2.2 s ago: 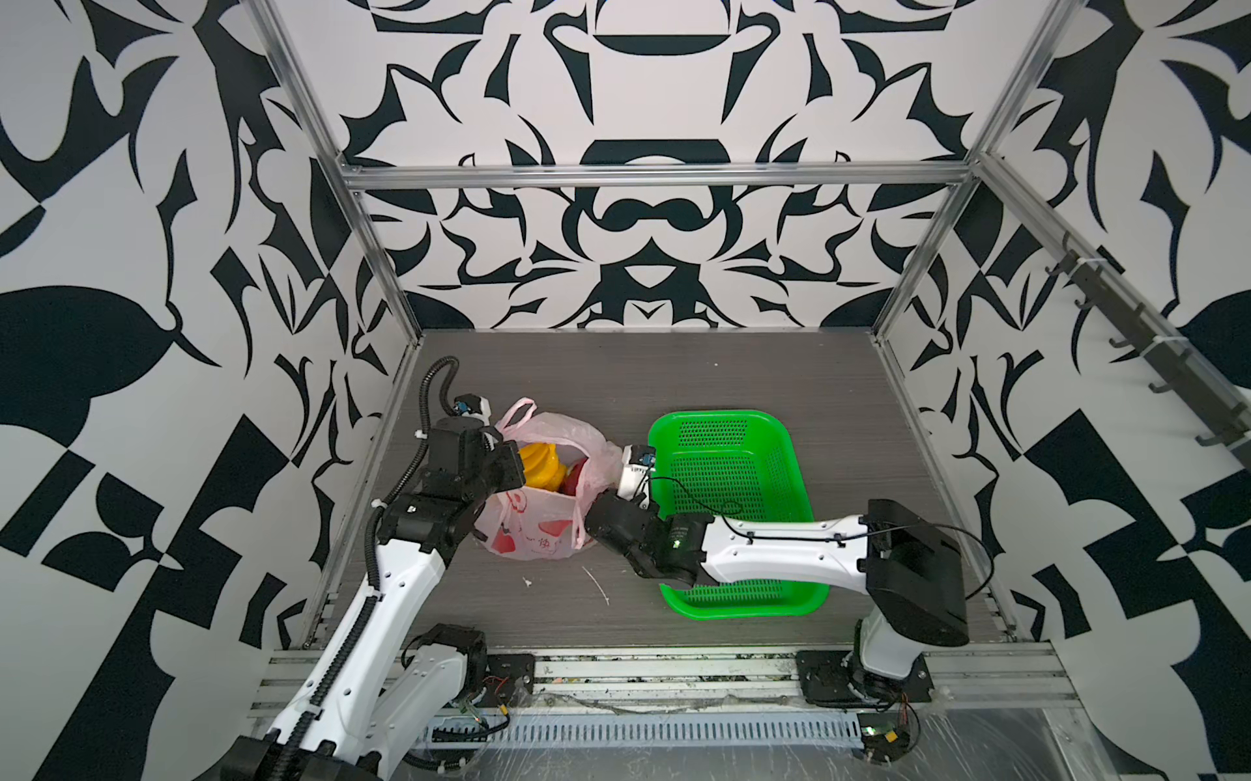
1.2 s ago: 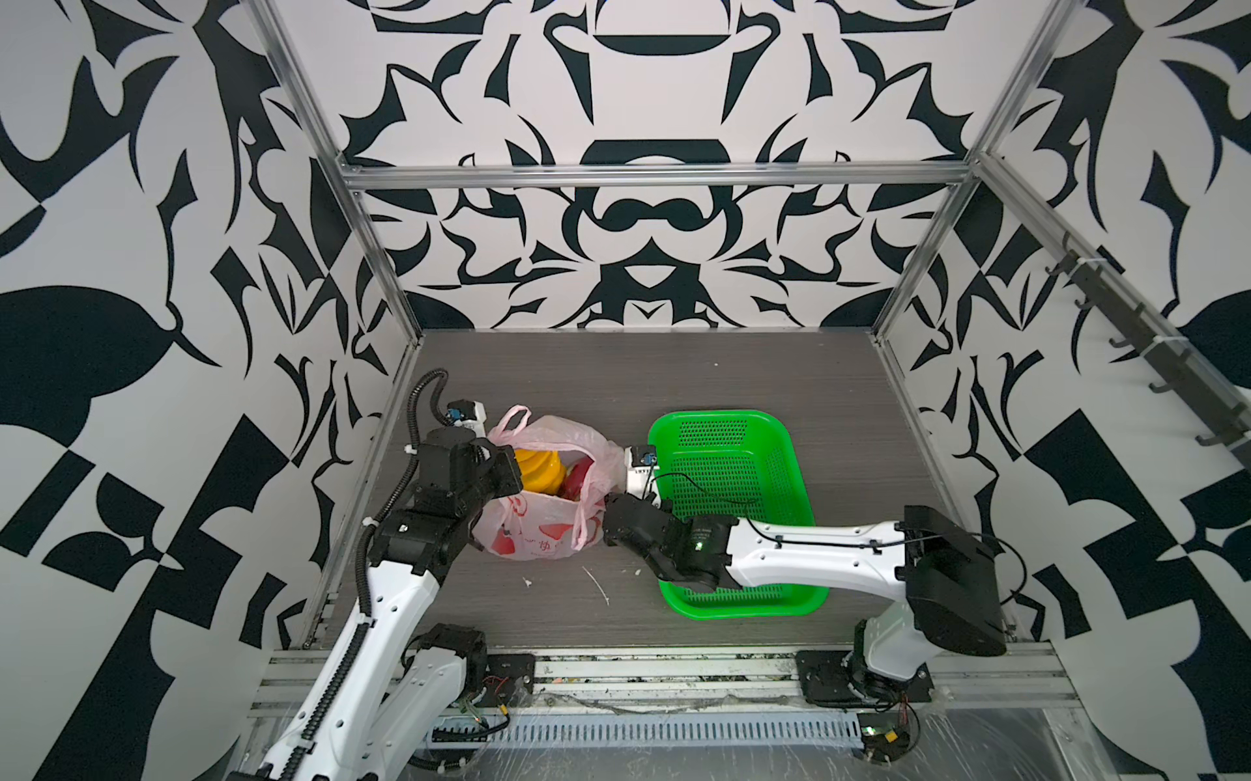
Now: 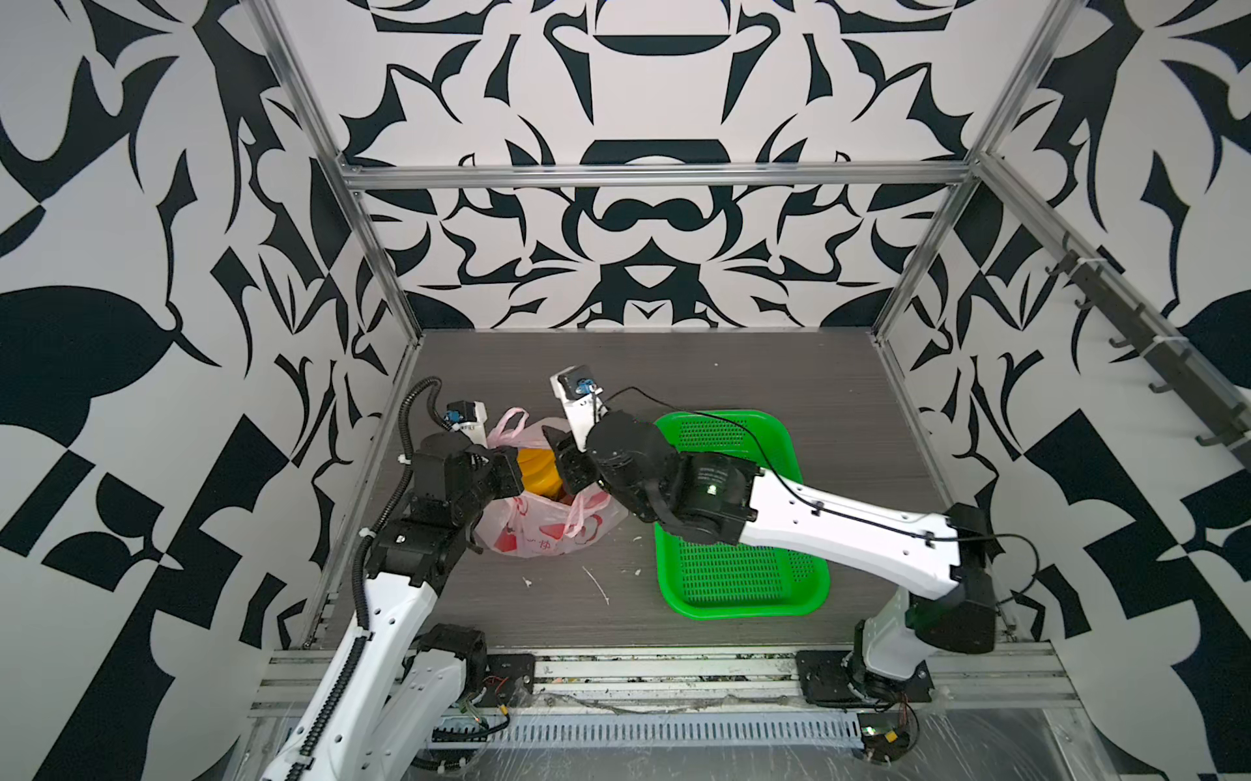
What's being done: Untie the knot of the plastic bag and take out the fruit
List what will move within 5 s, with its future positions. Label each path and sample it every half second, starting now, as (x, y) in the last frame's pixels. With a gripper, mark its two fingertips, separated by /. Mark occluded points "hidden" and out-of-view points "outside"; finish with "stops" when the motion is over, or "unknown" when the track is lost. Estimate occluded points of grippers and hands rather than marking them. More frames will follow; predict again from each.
robot's right gripper: (543, 430)/(569, 415) (532, 460)/(545, 449) (554, 484)/(566, 475) (551, 484)/(564, 477) (548, 468)/(569, 463) (547, 455)/(576, 453) (555, 441)/(584, 444) (553, 429)/(580, 433) (555, 435)/(580, 439) (545, 429)/(568, 432) (550, 432)/(560, 432)

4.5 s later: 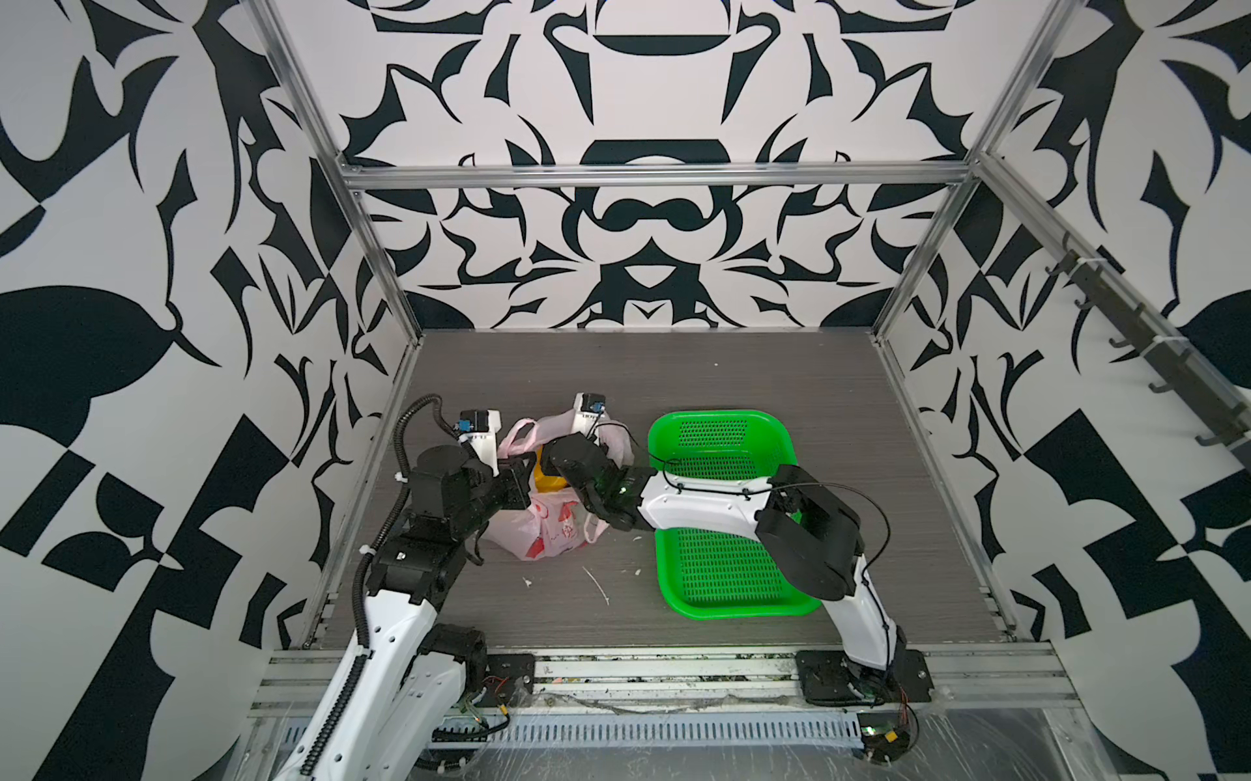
yellow banana bunch: (551, 471) (550, 470) (548, 468) (541, 467) (539, 468) (538, 469) (538, 467) (539, 464) (543, 459) (547, 453) (557, 445)
robot's left gripper: (533, 456)/(534, 456) (534, 456)/(534, 456) (531, 455)/(532, 455) (521, 443)/(522, 443) (521, 439)/(522, 438) stops
robot's right gripper: (545, 429)/(568, 432) (550, 432)/(560, 432) (549, 433)/(554, 433) (540, 449)/(545, 448) (538, 451)/(543, 450) (539, 442)/(544, 440) (543, 433)/(548, 430) (547, 421)/(552, 419) (555, 407)/(560, 404) (564, 402)/(569, 400) (587, 395)/(593, 392)

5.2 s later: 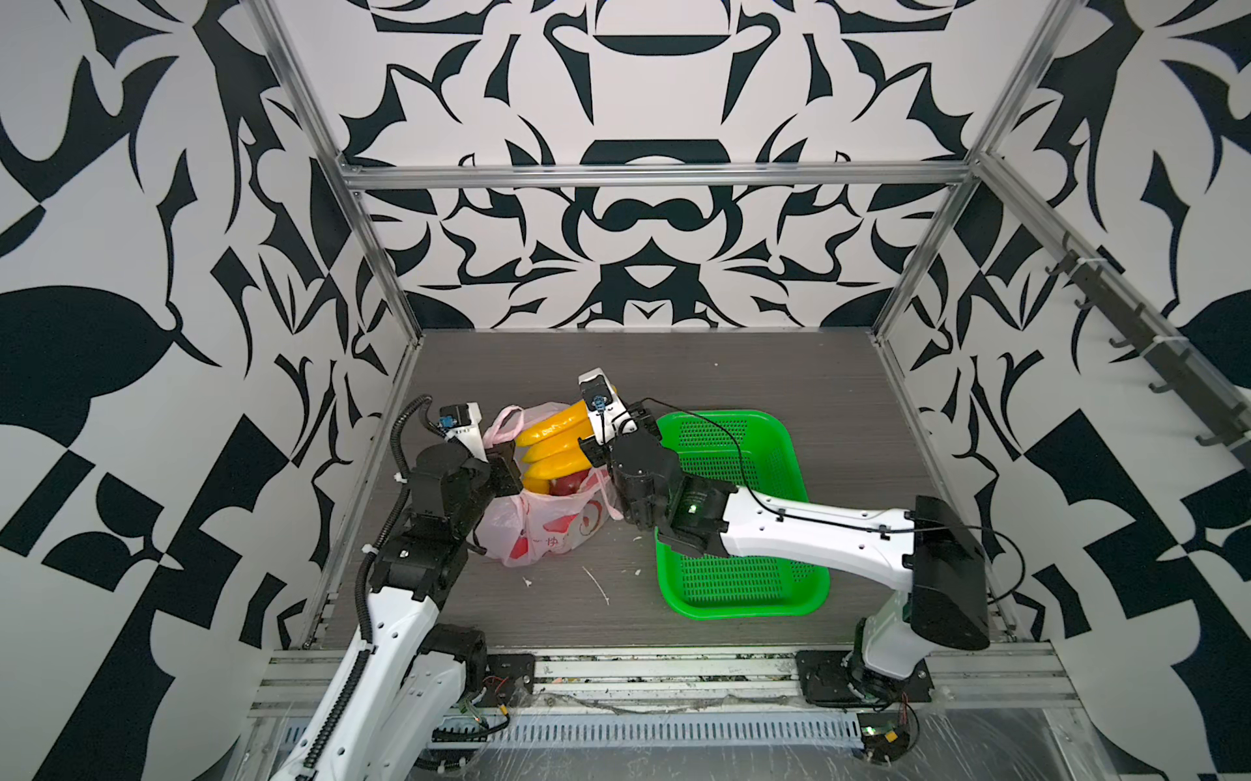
yellow banana bunch: (563, 441) (582, 430) (631, 429) (680, 428) (705, 435) (714, 447) (719, 458) stops
robot's right gripper: (598, 390)/(604, 387) (626, 382)/(631, 380) (680, 380)/(685, 378) (732, 386)/(737, 385) (753, 398)/(759, 398) (759, 411)/(764, 411) (762, 422)/(767, 422) (755, 427)/(760, 426) stops

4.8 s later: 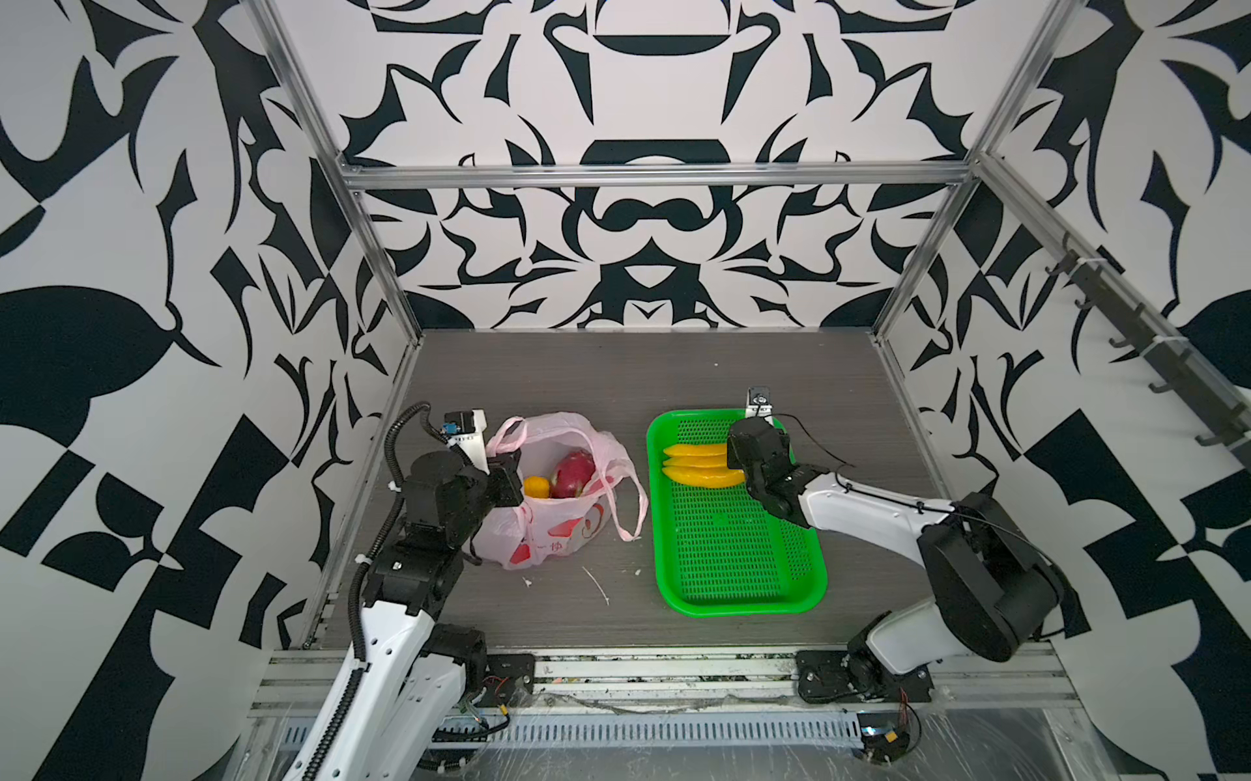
robot's left gripper: (518, 450)/(519, 450) (518, 450)/(519, 450) (517, 450)/(518, 449) (517, 449)/(518, 449) (517, 450)/(518, 450) (517, 451)/(518, 451) (517, 457)/(518, 457) (514, 460)/(515, 460) (511, 463)/(512, 463) (505, 472)/(506, 472) (504, 493)/(505, 493)
robot's right gripper: (749, 428)/(753, 428) (746, 428)/(754, 428) (743, 428)/(758, 428) (743, 428)/(764, 428) (749, 422)/(771, 423) (760, 419)/(782, 420) (714, 415)/(733, 412) (623, 426)/(639, 417) (545, 451)/(559, 440) (524, 485)/(536, 476) (538, 539)/(549, 531)

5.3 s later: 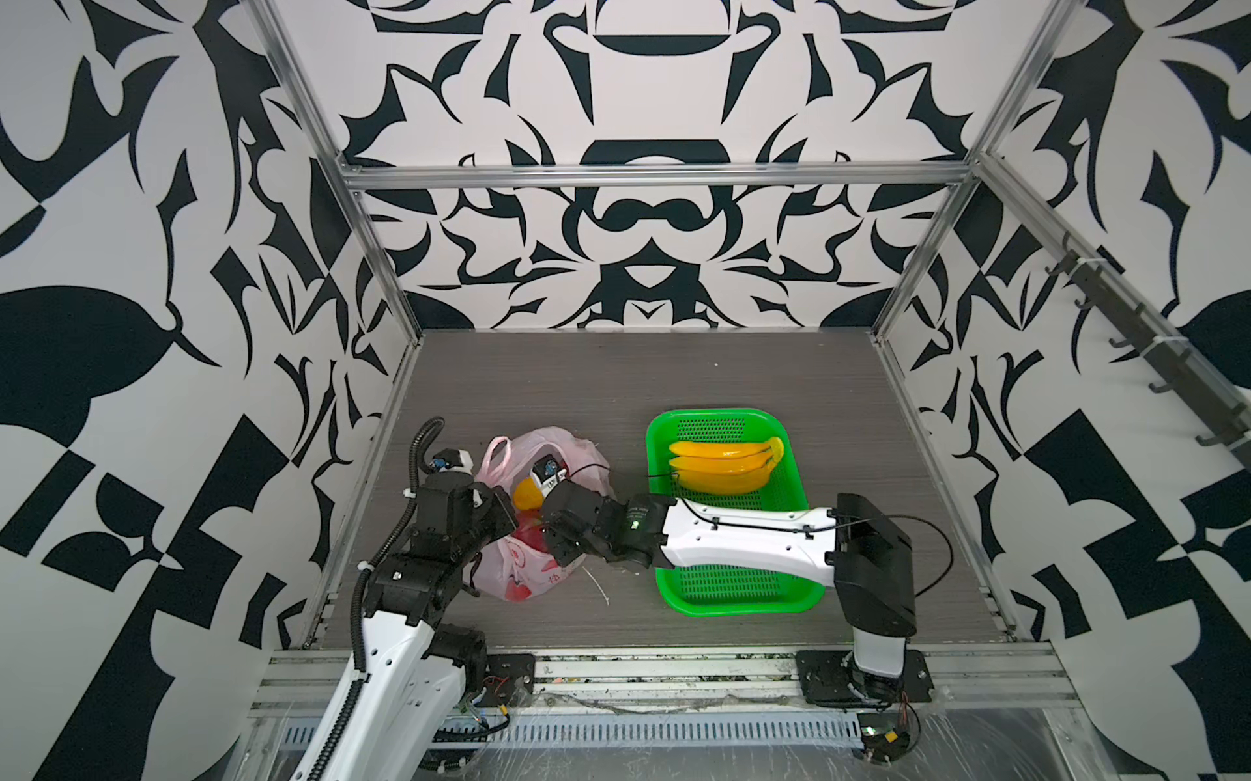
robot's right gripper: (546, 526)/(558, 516) (529, 498)/(544, 486) (522, 501)/(543, 484) (518, 499)/(544, 483) (521, 492)/(549, 477) (518, 494)/(549, 478) (516, 493)/(549, 477) (517, 492)/(546, 479) (519, 489)/(545, 478) (524, 487)/(549, 476) (527, 481)/(552, 469)

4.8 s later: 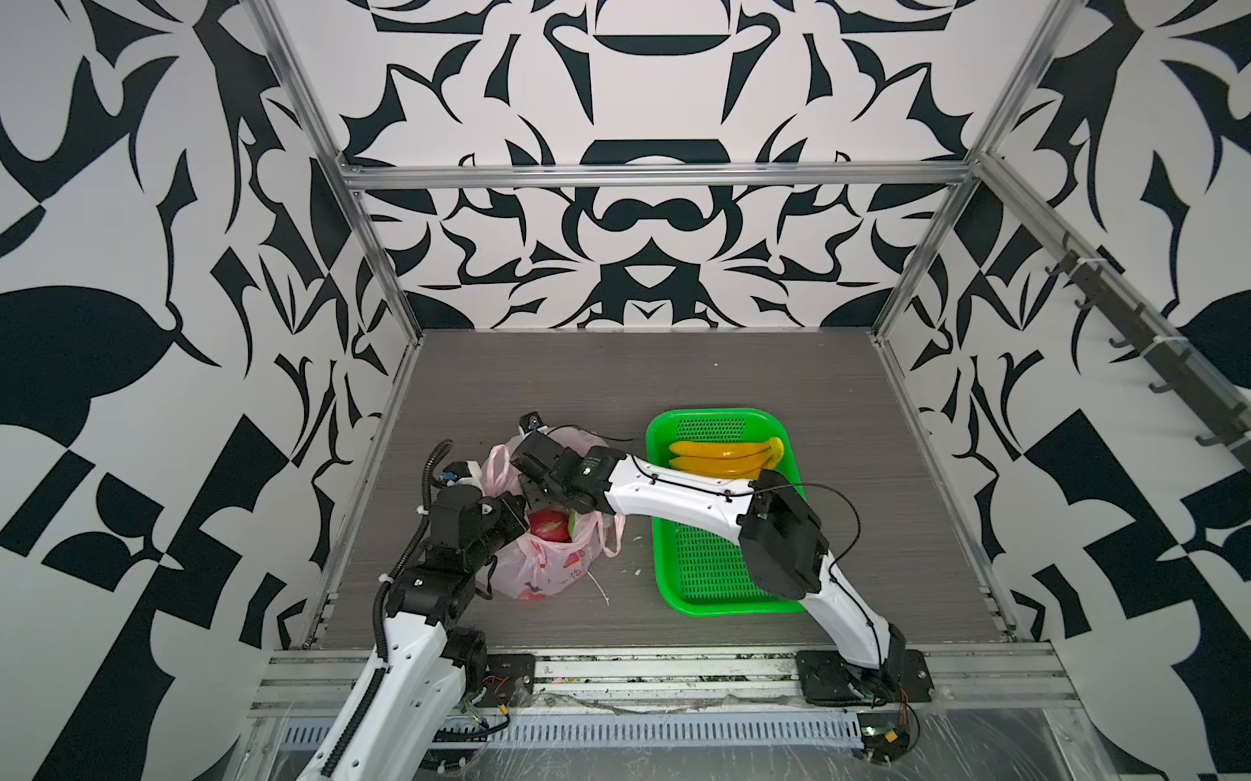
round orange fruit: hidden hidden (541, 490) (546, 490) (552, 487) (559, 473) (567, 459) (623, 408) (649, 441) (674, 473) (682, 493)
robot's left gripper: (522, 500)/(523, 499) (524, 493)/(525, 493) (524, 488)/(525, 487) (525, 484)/(526, 484) stops
robot's right gripper: (525, 482)/(550, 470) (530, 483)/(555, 471) (533, 479)/(558, 467) (540, 482)/(565, 469) (544, 483)/(570, 469) (548, 471)/(574, 456) (558, 453)/(584, 439) (612, 406)/(639, 396) (653, 440)/(679, 432) (672, 473)/(699, 467) (672, 485)/(698, 480)

